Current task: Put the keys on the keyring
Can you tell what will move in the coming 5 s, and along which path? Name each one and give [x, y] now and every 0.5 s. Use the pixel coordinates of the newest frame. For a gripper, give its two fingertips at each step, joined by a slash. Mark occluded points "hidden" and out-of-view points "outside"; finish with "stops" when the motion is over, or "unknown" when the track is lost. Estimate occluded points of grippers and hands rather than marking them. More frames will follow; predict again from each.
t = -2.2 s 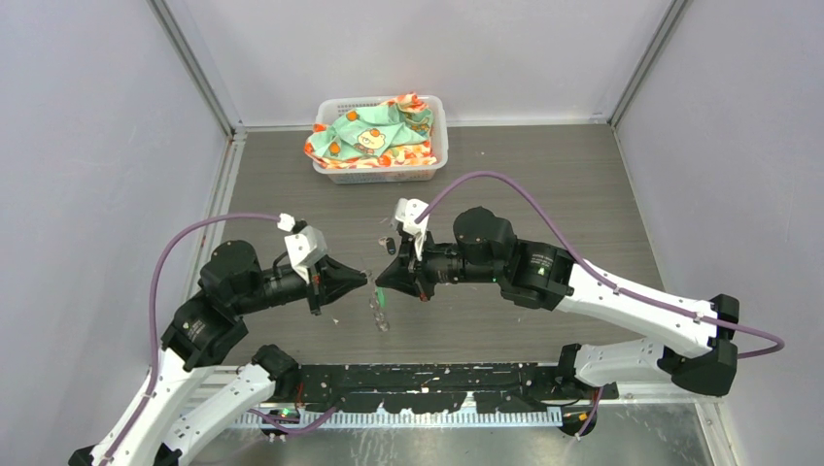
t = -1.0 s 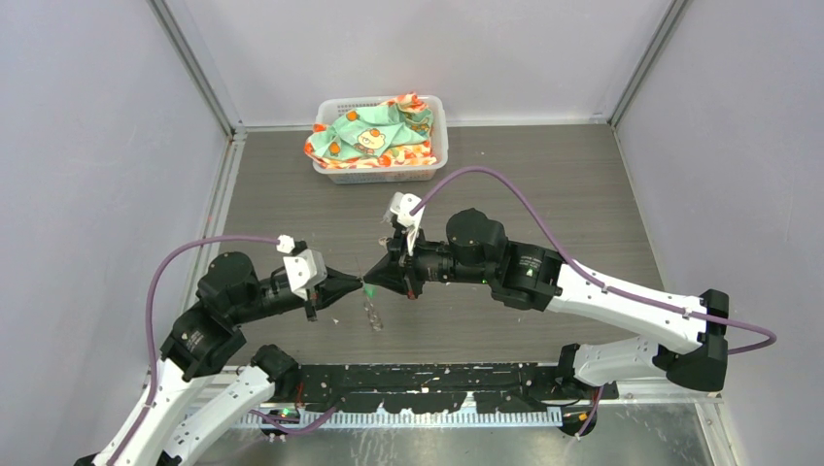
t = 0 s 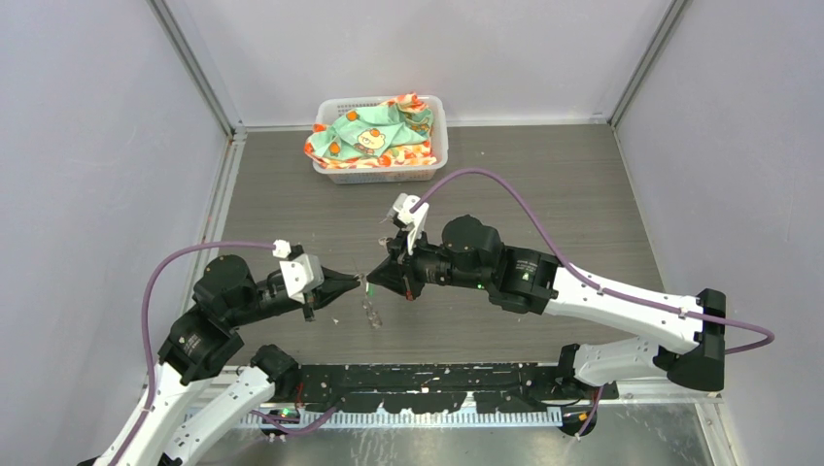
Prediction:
large metal keyring plate with small rings: [369, 300] [372, 302] [375, 305] [378, 311] [379, 313] [380, 313] [380, 310] [383, 312] stops
key with green tag: [369, 287] [374, 289] [378, 291] [382, 295] [382, 295] [382, 294] [383, 295] [387, 299] stops
robot's left gripper: [361, 279]/[361, 280] [362, 279]/[363, 280] [370, 285]/[370, 286] [374, 289]/[374, 290] [374, 290]/[374, 291] [376, 287]/[376, 288] [375, 285]/[375, 286] [375, 282]/[376, 288] [379, 286]/[378, 295] stops
robot's right gripper: [370, 274]/[370, 274] [371, 273]/[372, 273] [389, 272]/[399, 251] [376, 279]/[379, 258] [375, 289]/[373, 270] [375, 288]/[374, 277] [373, 279]/[373, 277] [375, 279]/[375, 277] [381, 286]/[381, 284] stops

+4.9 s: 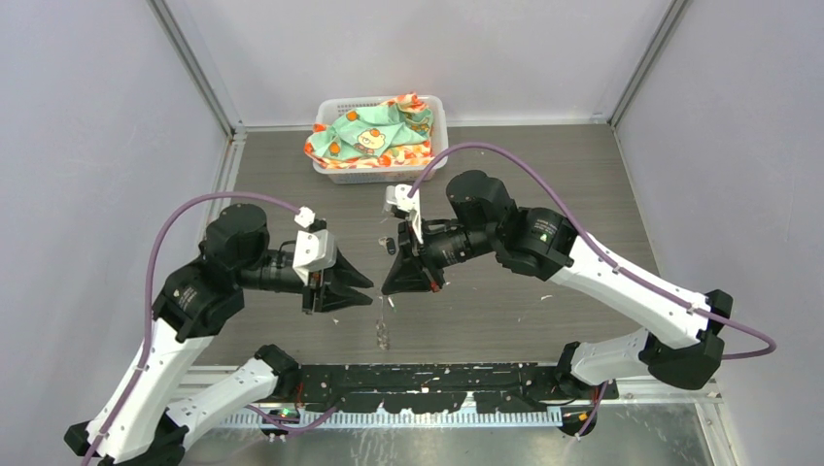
large metal keyring plate with small rings: [382, 318] [382, 320] [385, 314] [391, 302] [385, 295] [386, 291] [385, 291] [385, 292] [390, 298] [384, 303] [381, 298]
key with green tag: [390, 303] [388, 303] [388, 299] [390, 282] [389, 274] [386, 272] [386, 276] [386, 280] [389, 284] stops
robot's left gripper: [375, 284]/[374, 297] [380, 286]/[380, 291] [380, 291]/[380, 292] [383, 274]/[383, 275] [384, 268]/[384, 269] stops
robot's right gripper: [383, 289]/[383, 289] [380, 291]/[380, 290] [382, 283]/[384, 272] [395, 280]/[399, 262] [391, 271]/[391, 269] [391, 273]/[391, 273] [388, 279]/[391, 271] [395, 271]/[400, 244] [384, 274]/[384, 259] [384, 279]/[383, 270] [382, 275]/[381, 265]

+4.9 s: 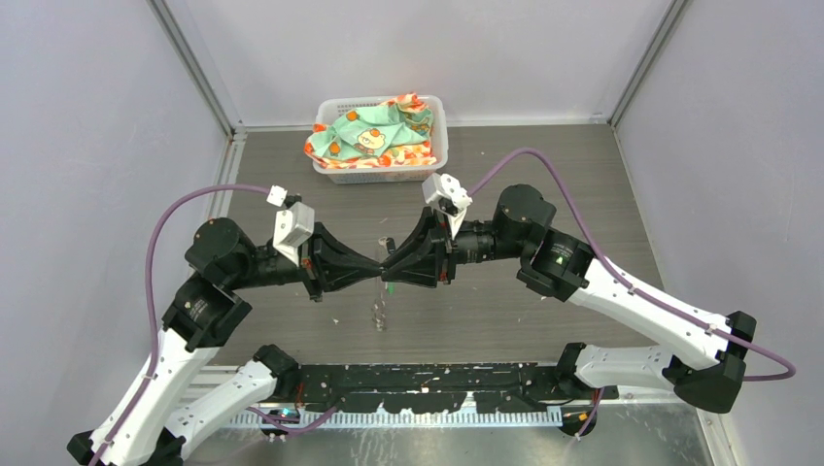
large metal keyring plate with small rings: [380, 297] [389, 301] [396, 309] [391, 311] [386, 313] [393, 305] [397, 278] [398, 271] [393, 279] [394, 262] [400, 269]
key with green tag: [390, 286] [393, 291] [399, 294] [397, 297] [396, 300] [398, 292] [402, 266] [406, 255] [406, 255] [402, 264] [406, 264]
robot's left gripper: [384, 266]/[384, 266] [384, 266]/[384, 267] [382, 263]/[381, 290] [390, 276]/[388, 289] [386, 288]/[386, 290] [386, 285]/[386, 286] [393, 255]/[393, 255] [393, 242]/[394, 243] stops
robot's right gripper: [382, 275]/[381, 265] [382, 274]/[382, 274] [394, 281]/[394, 280] [395, 289]/[395, 289] [388, 288]/[388, 288] [397, 283]/[400, 263] [410, 276]/[415, 253] [404, 255]/[407, 247] [410, 255]/[411, 254] [404, 266]/[405, 263] [413, 262]/[418, 240]

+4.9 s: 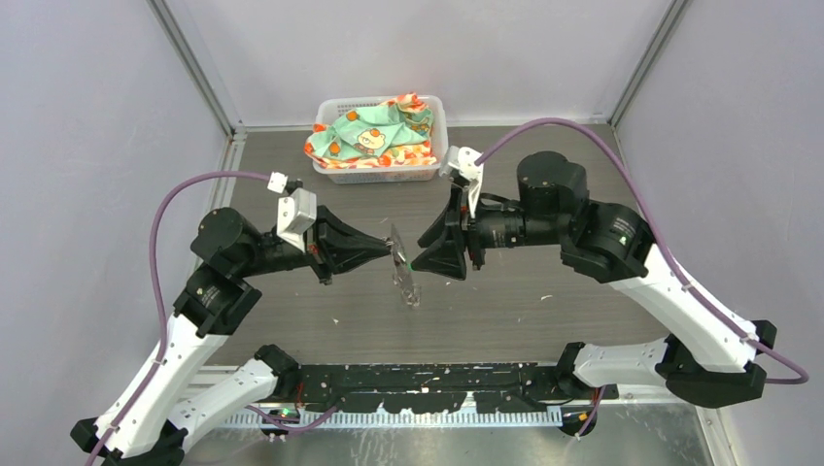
large metal keyring plate with small rings: [402, 265] [389, 290] [390, 290] [393, 282] [395, 291] [397, 291] [397, 295] [400, 301] [400, 300] [399, 289] [398, 281]
key with green tag: [407, 264] [398, 267] [399, 272] [398, 272] [403, 275] [408, 280] [409, 284] [407, 286] [406, 287] [407, 279] [406, 256]
robot's left gripper: [390, 246]/[390, 246] [391, 255]/[391, 256] [391, 257]/[391, 258] [391, 257]/[391, 258] [390, 256]/[390, 257] [391, 247]/[391, 269] [396, 266]/[396, 269] [394, 268]/[393, 275] [392, 272]/[392, 272] [395, 262]/[395, 263] [394, 250]/[394, 251]
robot's right gripper: [412, 264]/[417, 243] [397, 258]/[398, 241] [394, 260]/[394, 252] [391, 264]/[392, 249] [392, 256]/[392, 255] [399, 265]/[399, 264] [400, 269]/[400, 268] [396, 272]/[396, 271] [395, 276]/[395, 272] [423, 266]/[428, 244] [404, 265]/[407, 255]

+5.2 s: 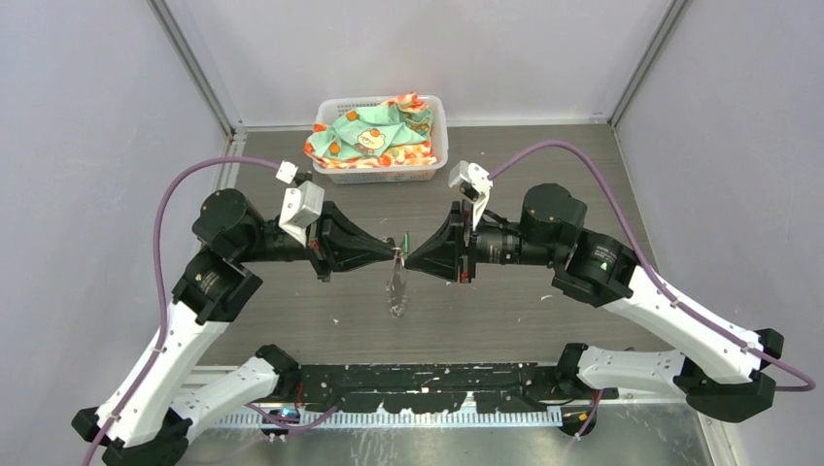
large metal keyring plate with small rings: [398, 278] [395, 268] [396, 269] [397, 271] [398, 273] [399, 275] [397, 281] [397, 288] [398, 292] [401, 295] [406, 302]
key with green tag: [406, 245] [403, 252] [406, 249] [405, 247] [404, 254] [402, 261] [403, 275] [402, 281] [402, 281] [406, 286] [409, 288]
robot's left gripper: [394, 251]/[394, 252] [393, 245]/[393, 246] [392, 242]/[392, 243] [392, 243]/[392, 243] [392, 245]/[393, 245] [392, 248]/[392, 249] [395, 257]/[395, 258] [394, 259]/[394, 260] [394, 260]/[394, 260] [391, 255]/[390, 277] [397, 263]/[395, 275]
robot's right gripper: [405, 262]/[406, 259] [404, 277]/[415, 242] [401, 257]/[406, 247] [412, 260]/[413, 256] [411, 275]/[412, 272] [411, 286]/[421, 257] [407, 273]/[412, 238] [399, 267]/[400, 247] [395, 262]/[395, 262] [403, 269]/[403, 268] [403, 276]/[403, 276]

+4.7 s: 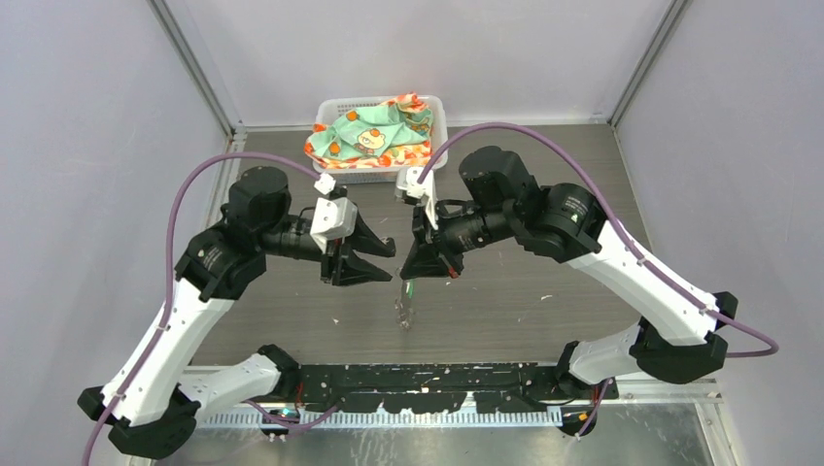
large metal keyring plate with small rings: [404, 297] [408, 306] [402, 303] [397, 299] [395, 296] [399, 294] [405, 281] [408, 261] [409, 255] [406, 261] [403, 268]
key with green tag: [409, 288] [409, 288] [408, 286] [406, 283] [405, 285] [406, 281] [409, 261] [413, 244] [416, 239] [415, 243] [413, 247]
robot's left gripper: [394, 256]/[392, 276] [397, 264]/[395, 275] [396, 266]/[393, 282] [396, 269]/[395, 273] [396, 268]/[395, 273] [395, 270]/[395, 271] [402, 248]/[402, 249] [404, 234]/[404, 235] [406, 230]/[406, 231] stops
robot's right gripper: [402, 273]/[402, 273] [402, 275]/[402, 274] [399, 273]/[399, 272] [397, 271]/[397, 270] [396, 270]/[396, 270] [395, 275]/[402, 247] [426, 271]/[433, 241] [410, 259]/[416, 239] [413, 248]/[419, 231] [414, 238]/[415, 237] [415, 250]/[416, 249]

